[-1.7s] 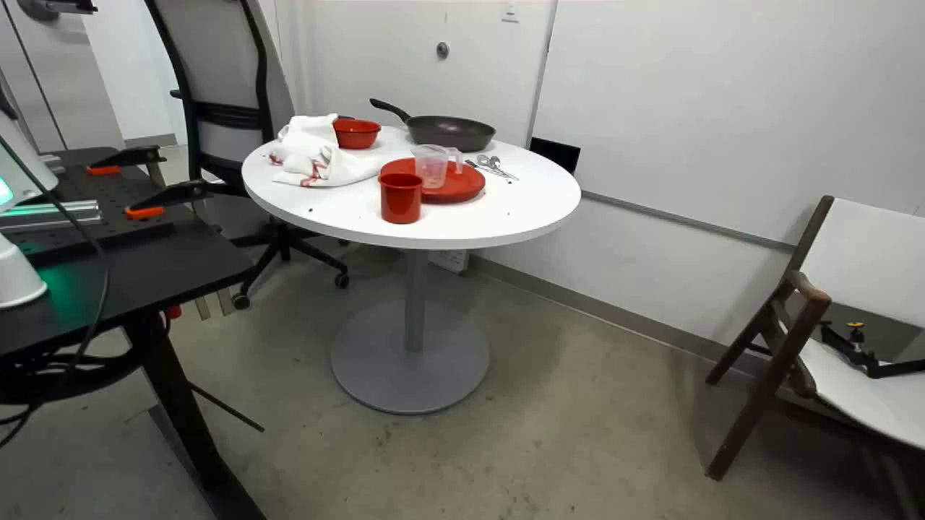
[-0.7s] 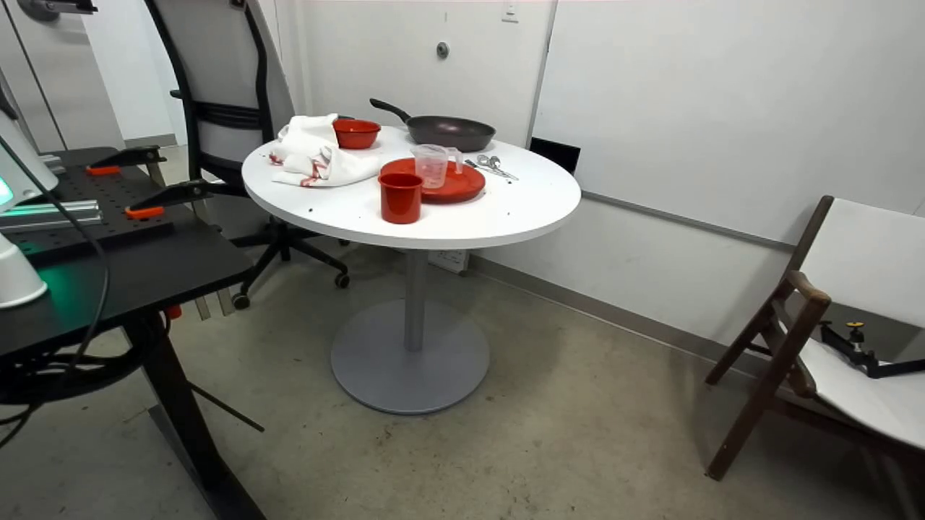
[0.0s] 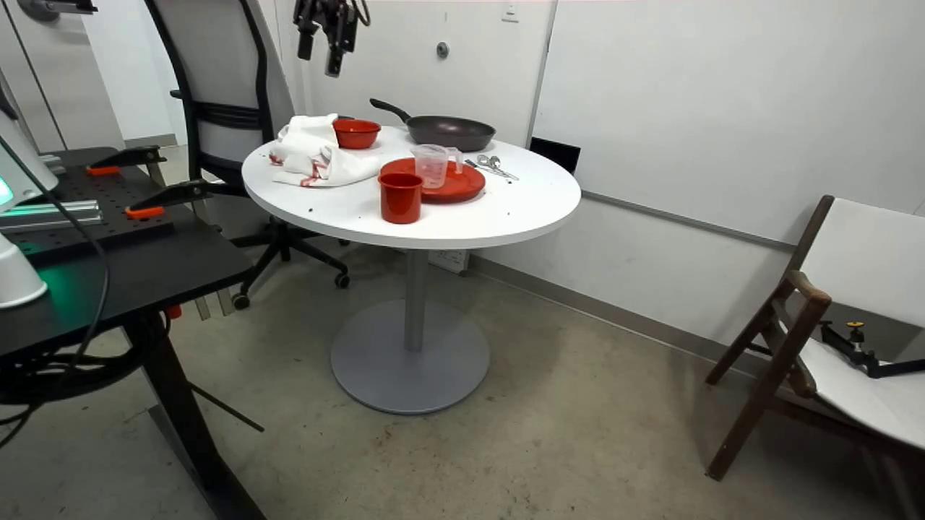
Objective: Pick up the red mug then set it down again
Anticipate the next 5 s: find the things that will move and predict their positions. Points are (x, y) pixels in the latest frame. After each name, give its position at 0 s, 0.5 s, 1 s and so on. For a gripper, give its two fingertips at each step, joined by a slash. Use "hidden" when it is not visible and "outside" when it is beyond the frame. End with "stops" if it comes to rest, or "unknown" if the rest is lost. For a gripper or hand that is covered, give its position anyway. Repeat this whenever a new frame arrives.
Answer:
gripper: (332, 79)/(306, 64) (381, 128)/(350, 114) (401, 140)/(366, 129) (404, 149)/(368, 138) (387, 162)/(352, 150) (384, 172)/(350, 160) (391, 180)/(357, 169) (395, 183)/(362, 172) (398, 190)/(365, 179) (397, 199)/(374, 190) (390, 199)/(386, 197)

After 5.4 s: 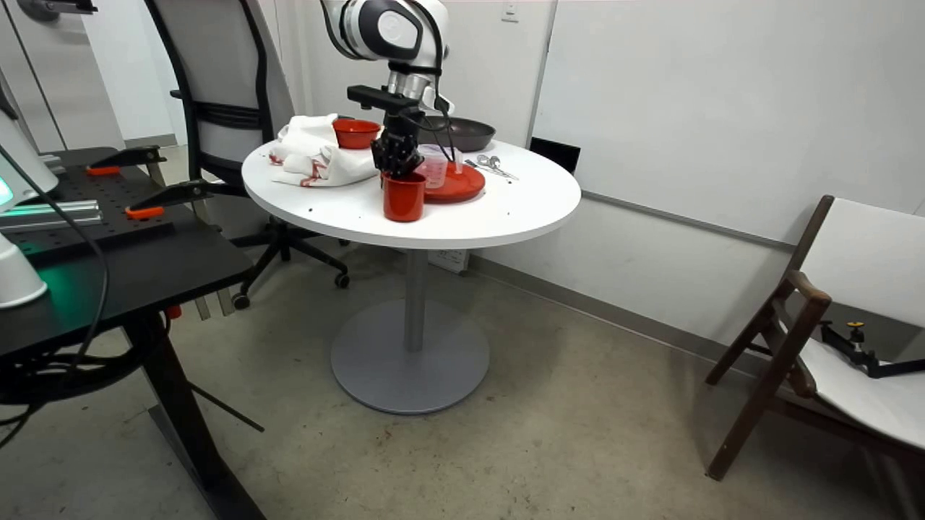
red mug: (403, 196) (419, 163) (431, 117) (431, 97) (409, 88) (375, 72) (348, 71) (328, 97) (324, 126) (332, 150) (345, 165)
gripper: (390, 197)/(388, 197) (406, 166)/(404, 165) (419, 116)/(417, 115) (422, 98)/(420, 97) (395, 93)/(393, 92) (359, 73)/(357, 72) (330, 69)/(327, 68) (307, 99)/(304, 98) (301, 131)/(298, 130) (314, 151)/(311, 150) (325, 168)/(322, 167)

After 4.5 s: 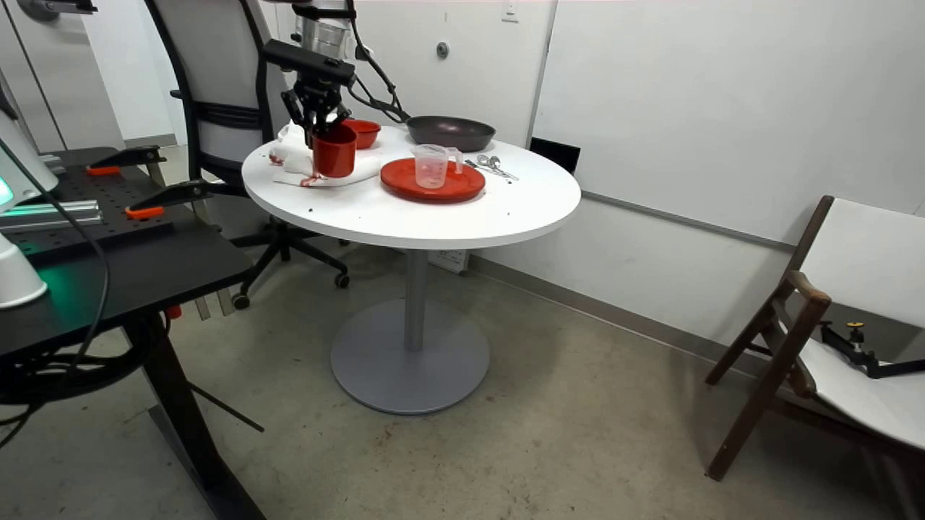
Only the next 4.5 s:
red mug: (332, 152) (345, 166) (359, 175) (367, 179) stops
gripper: (314, 152)/(311, 152) (326, 169)/(323, 168) (343, 178)/(340, 177) (351, 180)/(348, 180) (365, 181)/(341, 176) (375, 174)/(347, 169) (403, 128)/(362, 121) (405, 75)/(362, 65) (363, 39)/(318, 25) (322, 22)/(274, 7)

